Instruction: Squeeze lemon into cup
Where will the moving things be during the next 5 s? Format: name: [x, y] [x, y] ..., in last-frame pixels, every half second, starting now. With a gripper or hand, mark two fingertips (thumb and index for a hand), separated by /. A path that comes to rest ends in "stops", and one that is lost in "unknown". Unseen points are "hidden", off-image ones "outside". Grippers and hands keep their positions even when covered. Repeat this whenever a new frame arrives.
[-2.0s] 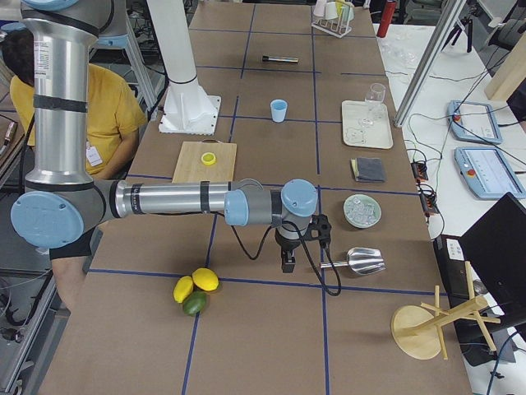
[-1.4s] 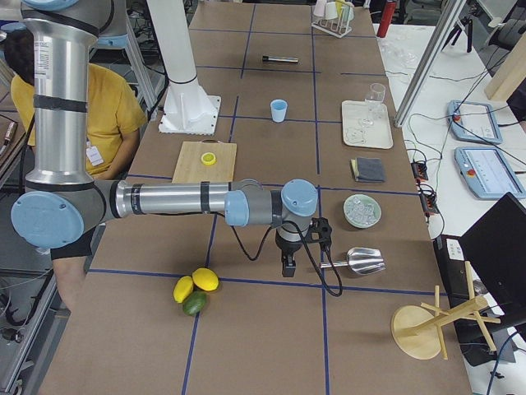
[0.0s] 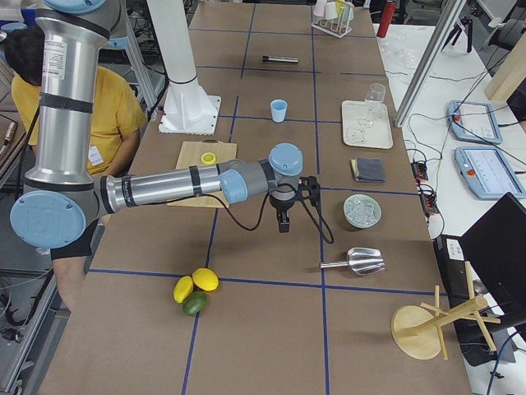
hand on the left: outside outside [75, 186]/[74, 195] [79, 189]/[78, 197] [81, 188]/[80, 196] [82, 187]/[81, 193] [80, 191]/[78, 197] [78, 201]/[73, 206] [77, 197]/[74, 202] [77, 191]/[75, 197] [79, 185]/[79, 191]
robot's right gripper: [278, 204]/[282, 228] [256, 161]/[255, 181] [231, 146]/[230, 164] [213, 143]/[210, 160] [207, 147]/[204, 163] [207, 151]/[204, 166] [209, 152]/[206, 166] [210, 154]/[208, 165] [211, 154]/[209, 164] [214, 154]/[212, 163] [216, 151]/[214, 160]

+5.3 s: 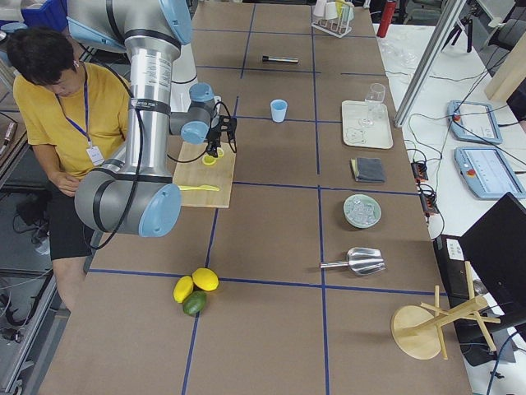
yellow lemon slice: [219, 152] [236, 135] [253, 117] [266, 108] [276, 101] [281, 99] [280, 101] hidden hidden hidden hidden
robot's left gripper: outside outside outside outside outside outside outside outside [295, 2]/[291, 7] [295, 27]/[293, 33] [291, 49]/[289, 56]
robot's right gripper: [218, 148]/[216, 157] [228, 138]/[225, 147] [250, 114]/[247, 123] [271, 97]/[269, 105] [281, 91]/[278, 100] [281, 94]/[278, 103] [279, 97]/[276, 106] [280, 96]/[276, 107] [278, 98]/[273, 113] [273, 122]/[270, 139] [273, 138]/[273, 156]

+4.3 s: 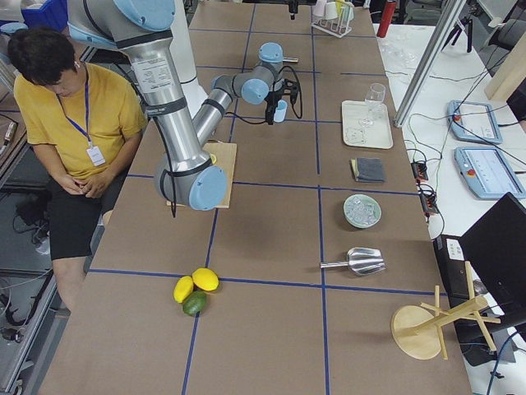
metal muddler with black tip: [280, 59] [280, 59] [280, 59] [280, 59] [282, 58] [284, 55] [286, 52] [288, 55] [289, 62] [289, 70] [290, 76]
hand on the left: [85, 183]/[84, 192] [84, 184]/[82, 192] [82, 186]/[81, 193] [81, 186]/[79, 195] [80, 187]/[79, 195] [81, 186]/[80, 194] [82, 186]/[81, 192] [82, 186]/[81, 192] [81, 187]/[79, 193] [80, 188]/[78, 193] [73, 195]/[71, 200]
robot's left gripper: [295, 14]/[292, 20] [293, 40]/[292, 47] [289, 52]/[288, 60] [288, 55]/[287, 61] [287, 57]/[286, 63] [286, 59]/[285, 62] [289, 54]/[288, 57] [298, 52]/[296, 54] [297, 59]/[294, 60] [294, 71]/[291, 72] [298, 75]/[295, 77]
robot's right gripper: [274, 109]/[270, 126] [273, 134]/[272, 152] [273, 139]/[273, 157] [272, 139]/[272, 156] [272, 138]/[271, 156] [271, 137]/[271, 155] [271, 134]/[270, 152] [270, 134]/[269, 153] [271, 138]/[270, 156] [276, 147]/[273, 166] [275, 154]/[273, 174]

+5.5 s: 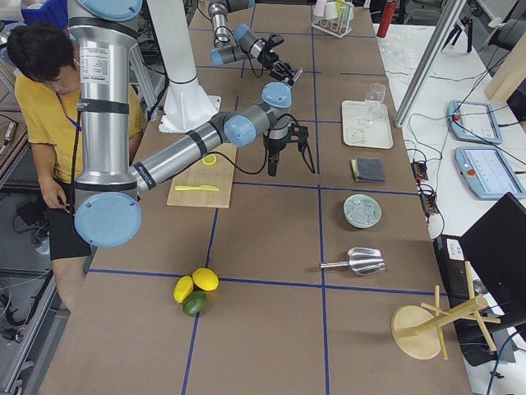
metal muddler with black tip: [291, 81] [289, 88] [287, 91] [288, 84] [288, 76] [289, 70] [289, 66] [286, 60] [282, 54] stops
hand on the left: [66, 202]/[62, 207] [64, 197]/[60, 202] [63, 191]/[59, 196] [63, 184]/[59, 189] [63, 177]/[60, 182] [62, 173]/[61, 179] [61, 172]/[60, 181] [61, 171]/[60, 179] [62, 169]/[61, 177] [62, 169]/[61, 175] outside
robot's left gripper: [297, 81]/[294, 84] [294, 89]/[291, 91] [291, 93]/[288, 95] [290, 92]/[287, 94] [291, 76]/[288, 79] [296, 72]/[291, 75] [296, 69]/[293, 71] [290, 56]/[289, 58] [285, 49]/[285, 51] [287, 53]/[287, 56] [286, 56]/[286, 59]

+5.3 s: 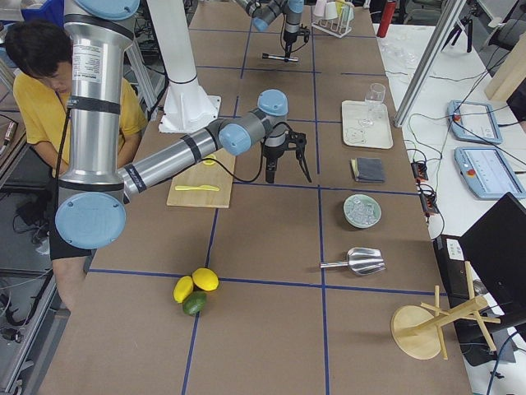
robot's left gripper: [286, 58]/[285, 61] [285, 59]/[285, 62] [285, 57]/[285, 62] [288, 49]/[287, 54] [302, 9]/[298, 15] outside outside outside outside outside outside
robot's right gripper: [274, 162]/[271, 182] [274, 161]/[271, 182] [274, 161]/[271, 181] [275, 165]/[273, 185] [281, 200]/[282, 224] [280, 229]/[282, 256] [284, 225]/[287, 253] [283, 226]/[286, 254] [284, 229]/[287, 257] stops

